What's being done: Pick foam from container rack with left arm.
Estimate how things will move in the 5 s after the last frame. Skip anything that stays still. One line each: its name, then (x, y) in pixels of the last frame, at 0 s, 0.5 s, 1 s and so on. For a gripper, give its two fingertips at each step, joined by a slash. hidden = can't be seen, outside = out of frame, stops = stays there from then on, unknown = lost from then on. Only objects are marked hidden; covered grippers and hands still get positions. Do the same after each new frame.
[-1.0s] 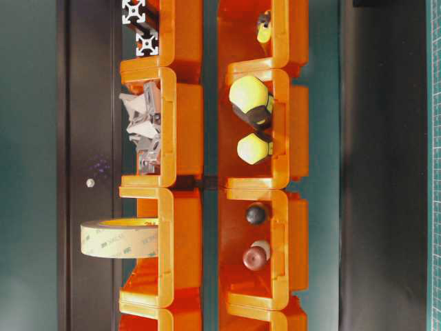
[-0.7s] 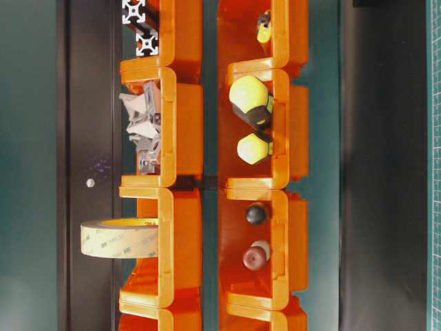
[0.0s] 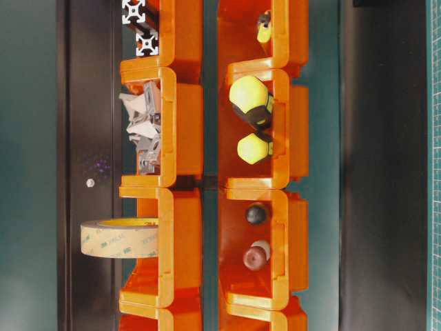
roll of 3M foam tape: (132, 238) (132, 238) (132, 238) (130, 237) (103, 228) (21, 202) (109, 197) (315, 224) (345, 232) hidden hidden
black two-finger gripper: outside (3, 245)/(65, 275) (61, 220)/(116, 256) (74, 198)/(113, 240) (76, 200)/(95, 218) outside (61, 199)/(102, 169) (327, 238)/(327, 223) (371, 244)/(362, 230) (348, 236)/(336, 219) (260, 215)/(252, 210)

